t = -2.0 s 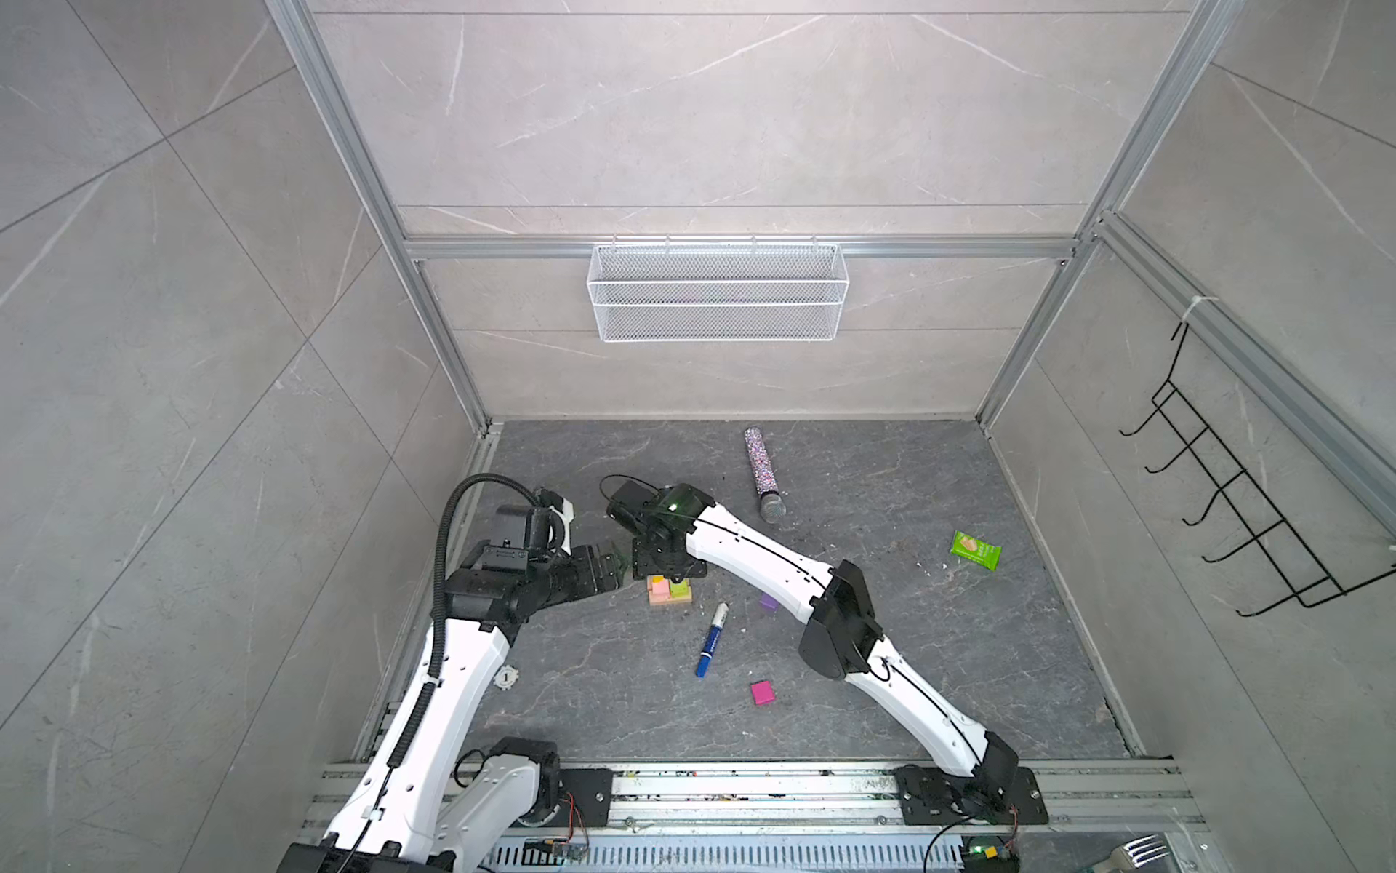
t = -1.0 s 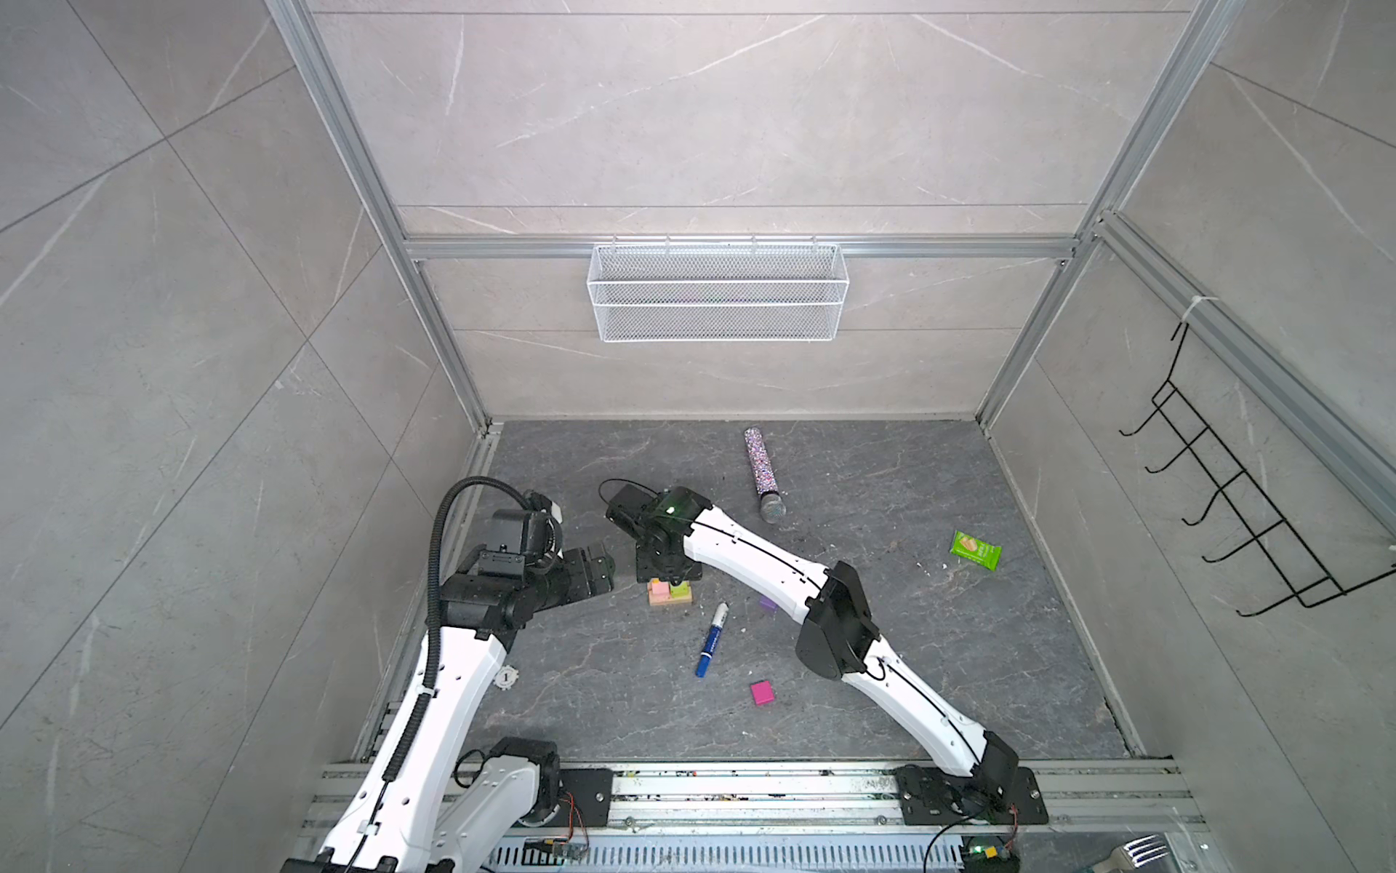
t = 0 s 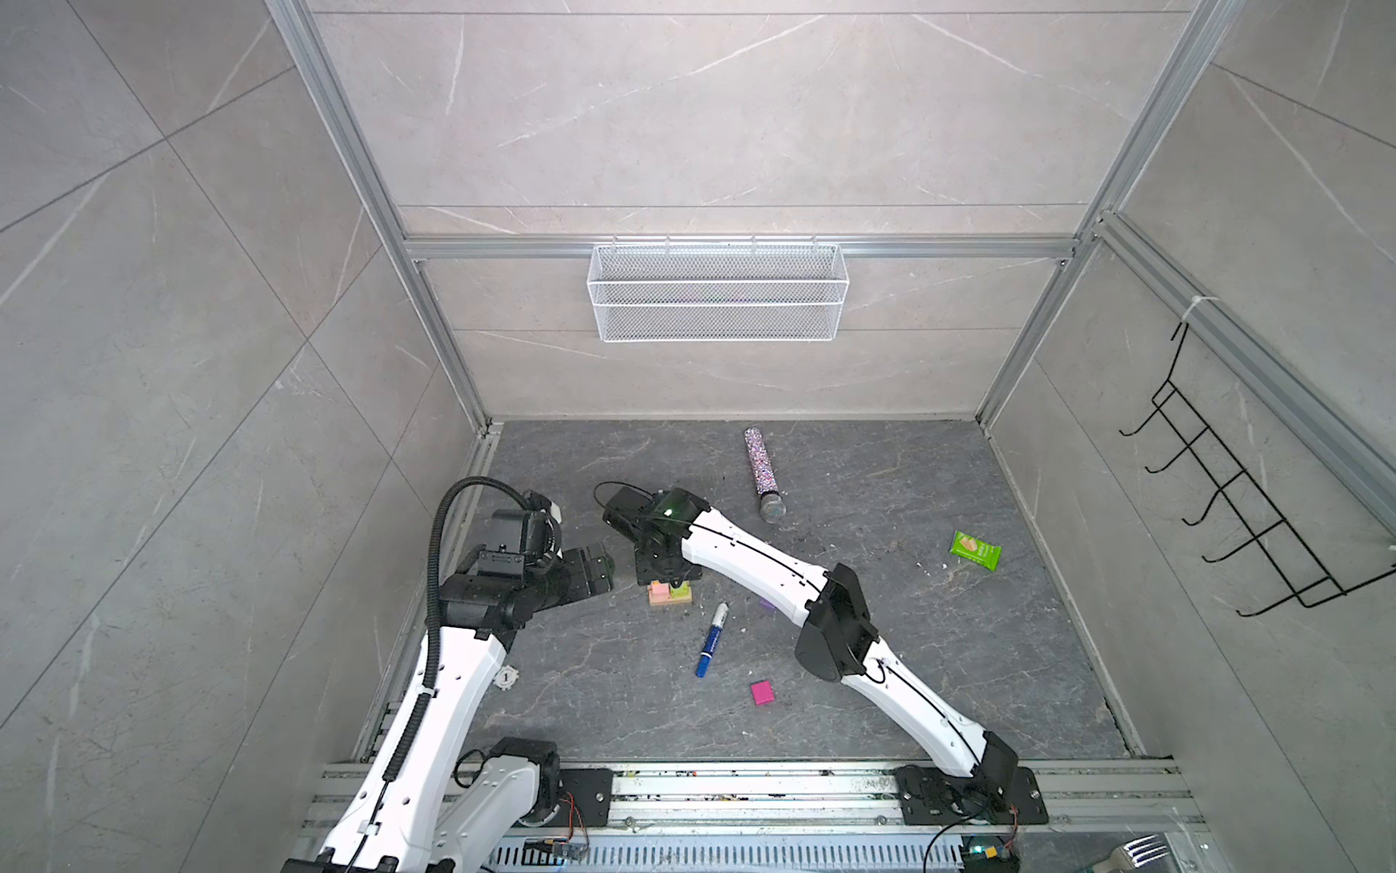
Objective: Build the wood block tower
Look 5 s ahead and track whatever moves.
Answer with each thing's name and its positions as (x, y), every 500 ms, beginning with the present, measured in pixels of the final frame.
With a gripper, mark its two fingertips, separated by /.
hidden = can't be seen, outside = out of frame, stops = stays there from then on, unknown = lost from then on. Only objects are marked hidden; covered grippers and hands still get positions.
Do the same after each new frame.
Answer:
robot's left gripper: (556, 581)/(612, 564) (556, 581)/(612, 564) (556, 581)/(612, 564) (561, 583)/(615, 566) (569, 583)/(623, 567) (608, 600)/(662, 591) (651, 625)/(705, 619) (676, 659)/(732, 656) (712, 682)/(765, 678) (735, 696)/(777, 691) (749, 697)/(779, 694)
robot's right gripper: (656, 572)/(681, 569) (654, 573)/(684, 569) (649, 573)/(689, 568) (645, 571)/(699, 562) (662, 572)/(718, 563) (714, 574)/(772, 565) (763, 590)/(820, 578) (786, 588)/(845, 581) (817, 582)/(876, 584) (840, 587)/(900, 593) (846, 591)/(906, 597)

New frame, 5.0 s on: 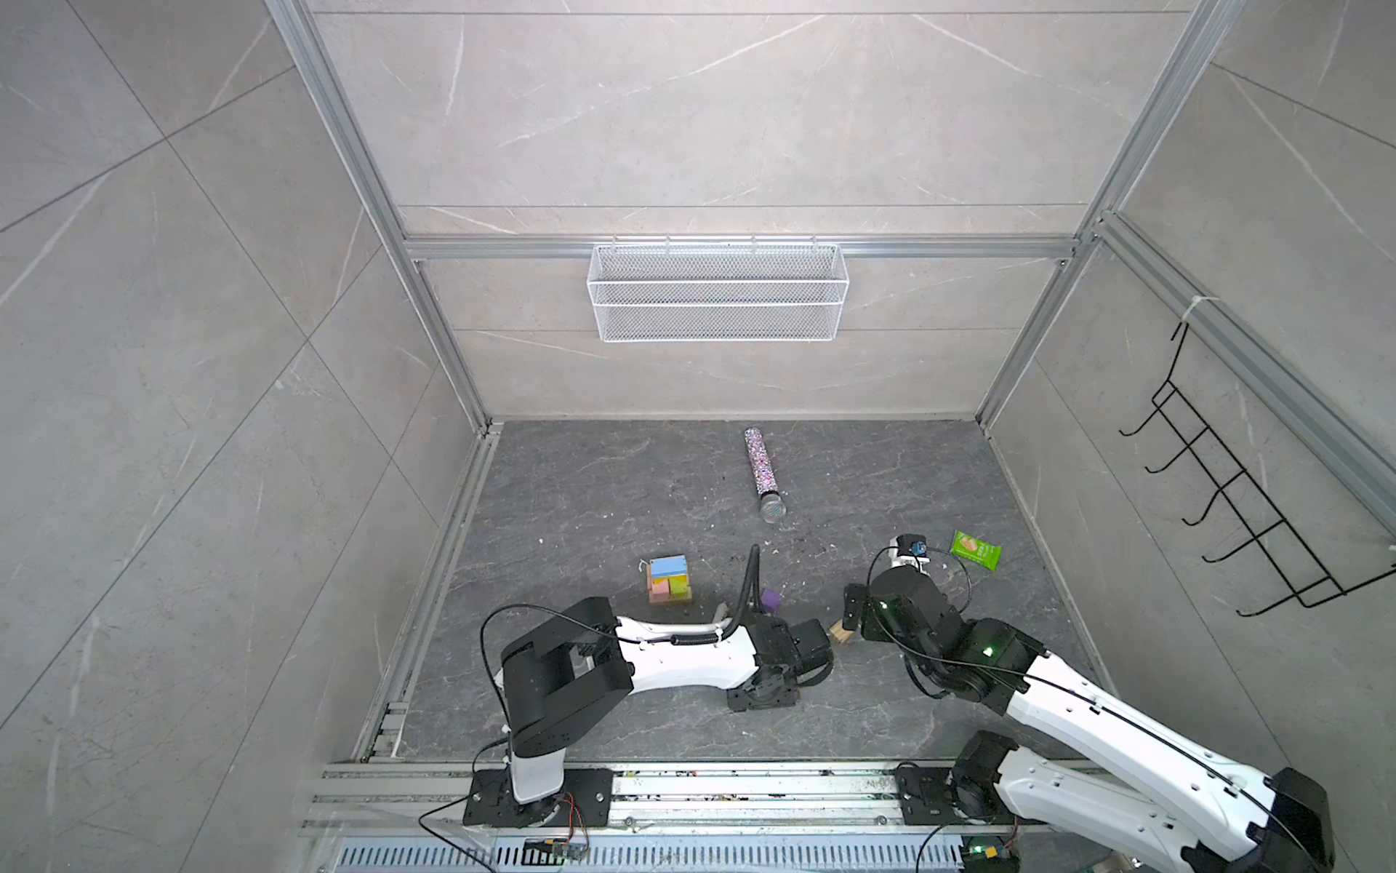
robot's left gripper: (749, 697)/(779, 694) (751, 698)/(769, 696) (740, 696)/(758, 696) (720, 673)/(738, 672) (675, 618)/(694, 617) (652, 576)/(670, 574) (661, 562)/(678, 560) stops
robot's right gripper: (846, 591)/(906, 597) (846, 591)/(906, 598) (844, 594)/(905, 599) (827, 598)/(885, 600) (796, 604)/(847, 599) (775, 616)/(825, 606) stops

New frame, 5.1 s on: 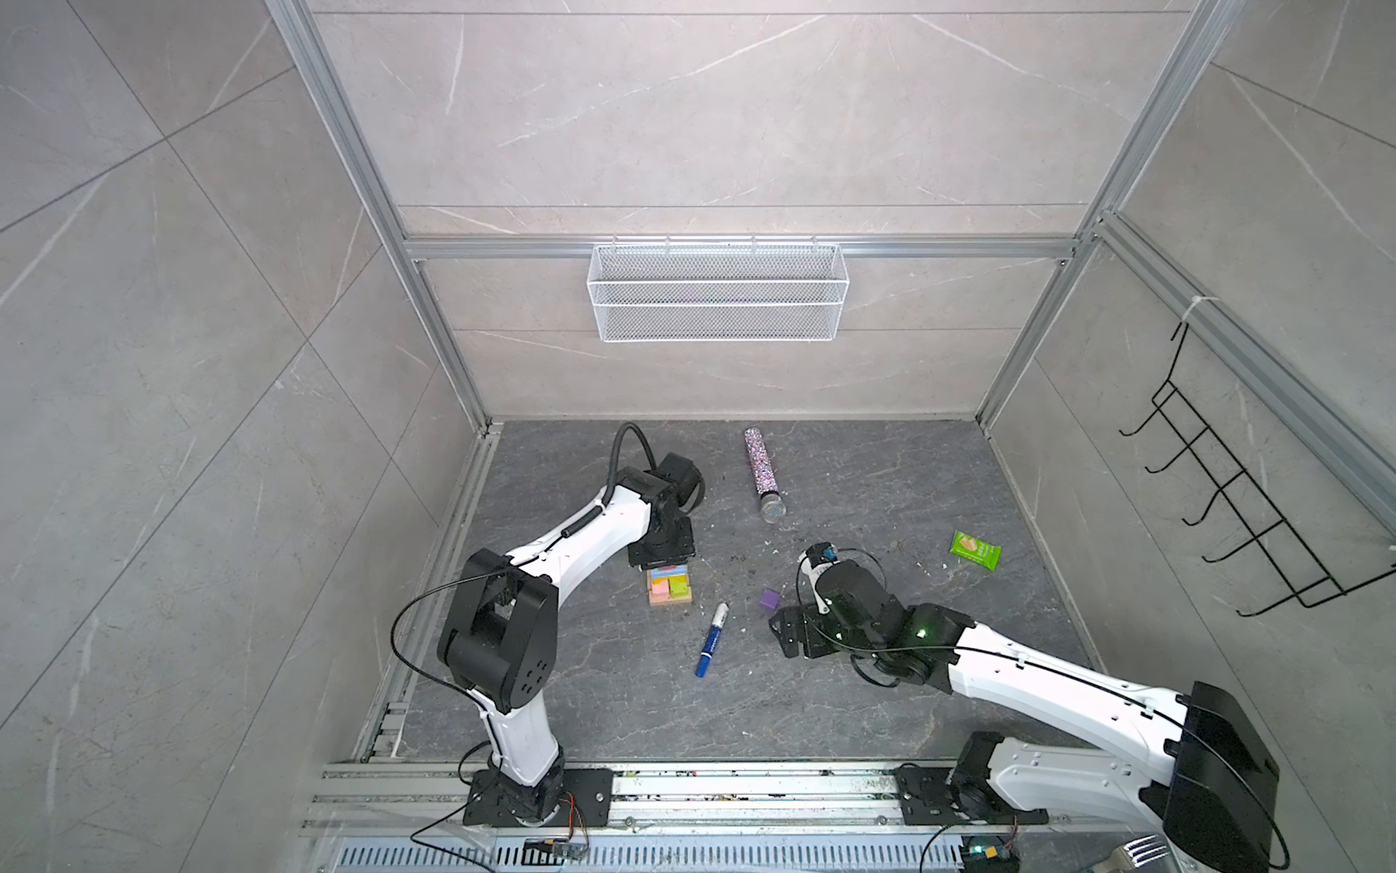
robot's left gripper: (659, 563)/(676, 560) (659, 563)/(675, 560) (659, 565)/(676, 562) (658, 565)/(677, 562) (651, 563)/(689, 556) (654, 541)/(696, 535) (714, 559)/(755, 565) (752, 572)/(786, 586) (761, 578)/(791, 593) (758, 587)/(782, 598) (760, 590)/(780, 599)
robot's right gripper: (771, 624)/(819, 612) (771, 624)/(819, 612) (771, 625)/(819, 613) (770, 625)/(819, 613) (768, 623)/(817, 612) (774, 618)/(824, 611) (803, 616)/(856, 621) (817, 620)/(868, 634) stops

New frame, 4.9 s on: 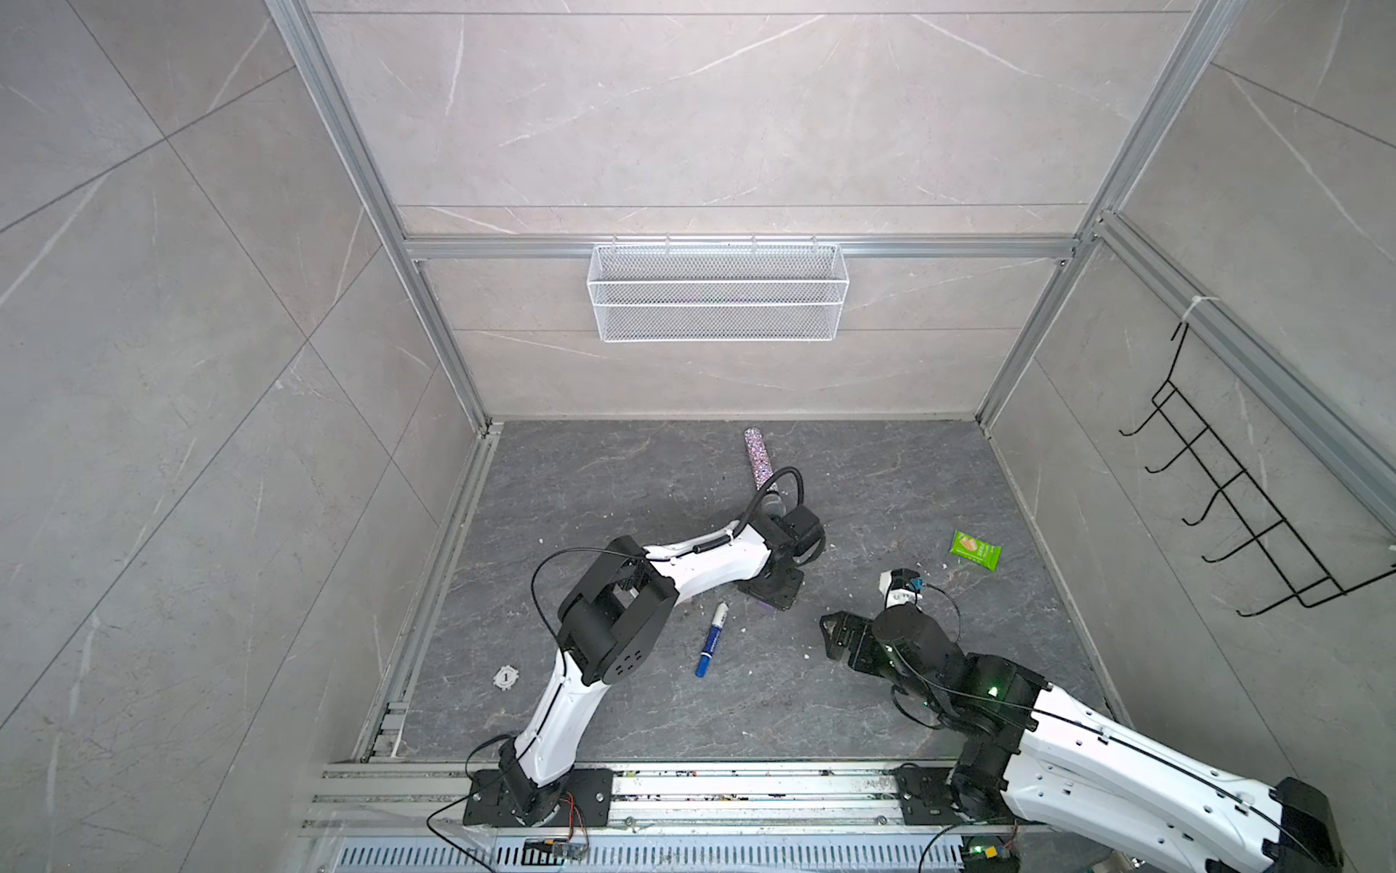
robot's left gripper: (760, 589)/(781, 599) (758, 594)/(778, 602) (759, 598)/(776, 605) (755, 598)/(770, 604) (738, 562)/(755, 565) (698, 550)/(716, 551) (667, 559)/(685, 558) stops
robot's right gripper: (822, 621)/(872, 635) (820, 623)/(871, 636) (820, 623)/(871, 637) (820, 624)/(871, 637) (810, 622)/(861, 629) (792, 624)/(842, 626) stops

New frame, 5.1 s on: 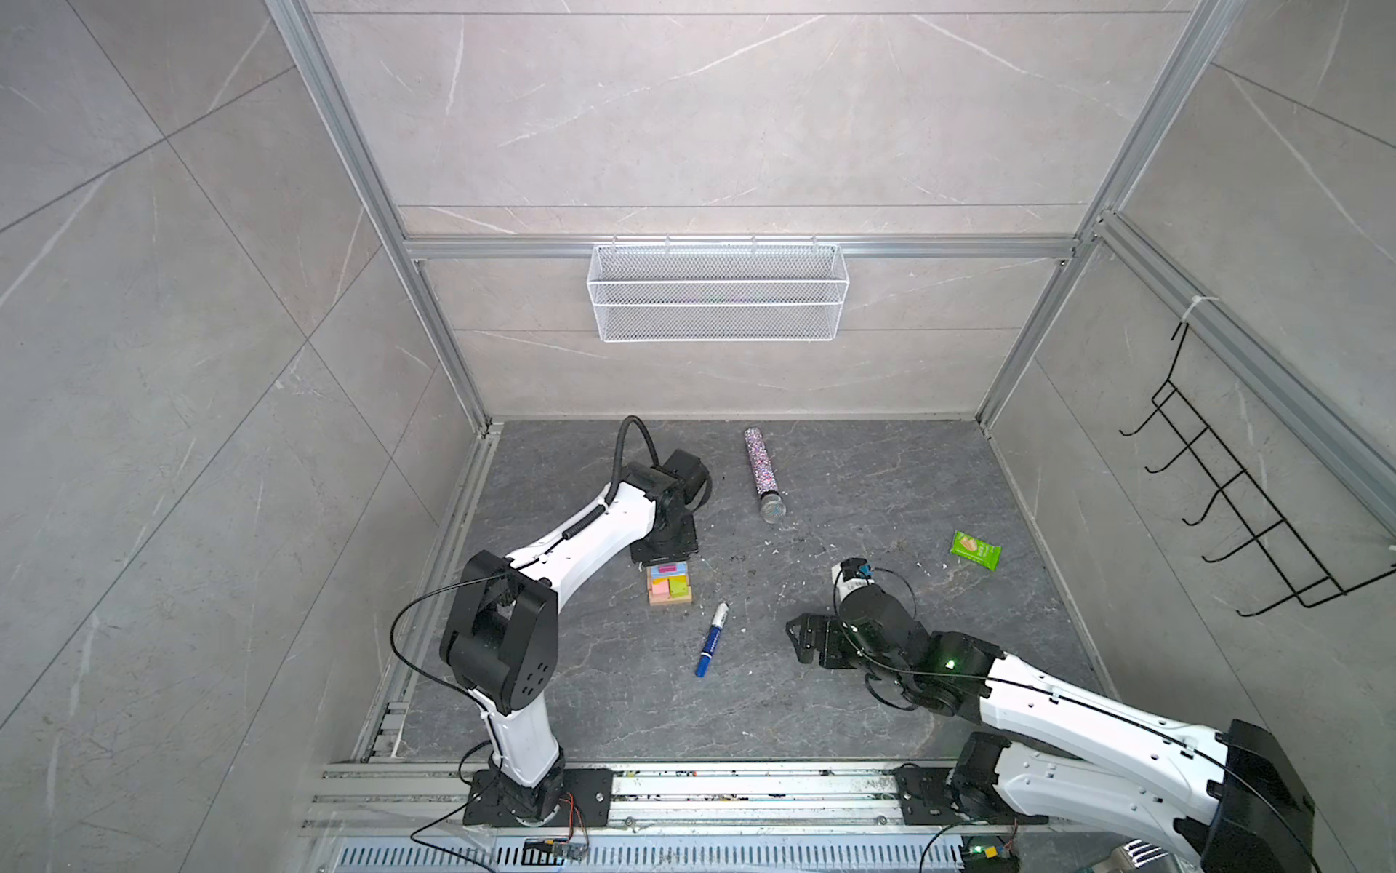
robot's left gripper: (659, 559)/(675, 555) (659, 559)/(675, 557) (659, 560)/(675, 557) (651, 565)/(679, 560) (650, 559)/(686, 554) (703, 552)/(738, 556) (761, 582)/(793, 592) (807, 604)/(837, 615) (833, 623)/(863, 637) (828, 625)/(853, 640) (823, 624)/(839, 632)
robot's right gripper: (787, 627)/(836, 628) (787, 627)/(837, 628) (787, 627)/(837, 628) (787, 627)/(837, 628) (787, 628)/(836, 629) (797, 618)/(847, 621) (825, 604)/(875, 610) (839, 603)/(884, 603) stops

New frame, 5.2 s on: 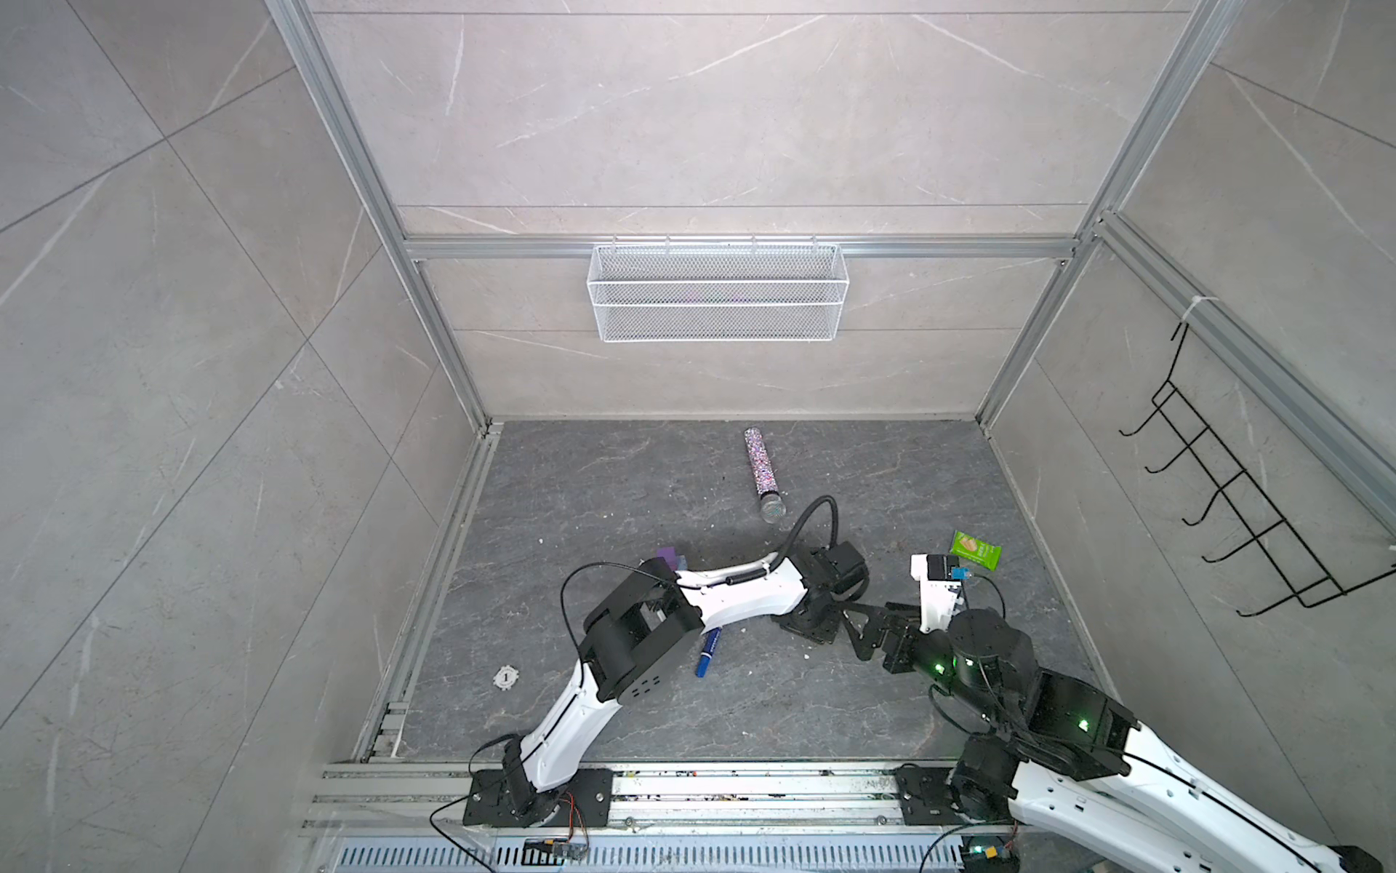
robot's left gripper: (802, 625)/(817, 631) (767, 627)/(786, 630) (763, 628)/(781, 632) (760, 613)/(776, 616) (734, 574)/(751, 577) (683, 552)/(701, 551) (659, 555)/(676, 553) stops
robot's right gripper: (837, 606)/(884, 606) (824, 605)/(872, 605) (824, 603)/(871, 603) (820, 608)/(870, 606) (804, 621)/(854, 614) (786, 627)/(836, 618) stops

